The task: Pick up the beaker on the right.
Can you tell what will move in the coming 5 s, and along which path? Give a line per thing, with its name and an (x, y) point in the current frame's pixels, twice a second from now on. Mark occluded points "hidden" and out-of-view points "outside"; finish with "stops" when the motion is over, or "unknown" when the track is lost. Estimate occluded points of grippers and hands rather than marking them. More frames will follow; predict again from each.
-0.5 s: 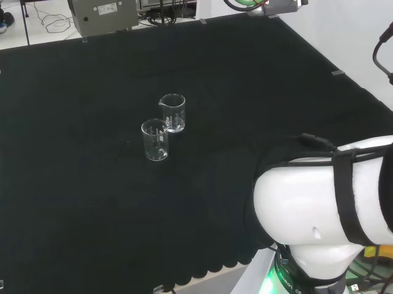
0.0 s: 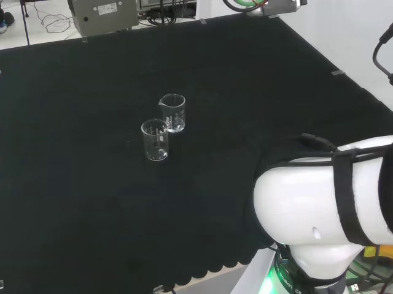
robot's hand: outside outside outside outside (202, 27) (206, 38) (194, 50) (186, 83) (185, 91) (181, 97) (174, 102)

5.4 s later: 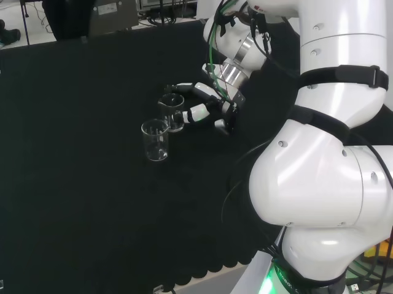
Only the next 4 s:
clear glass beaker: (173, 113) (173, 113) (173, 113) (173, 113) (173, 113) (173, 113) (174, 113) (181, 95) (191, 88)
robot's hand: (172, 104) (171, 106) (169, 107) (168, 103) (167, 105) (163, 105) (166, 107) (173, 87) (185, 86)

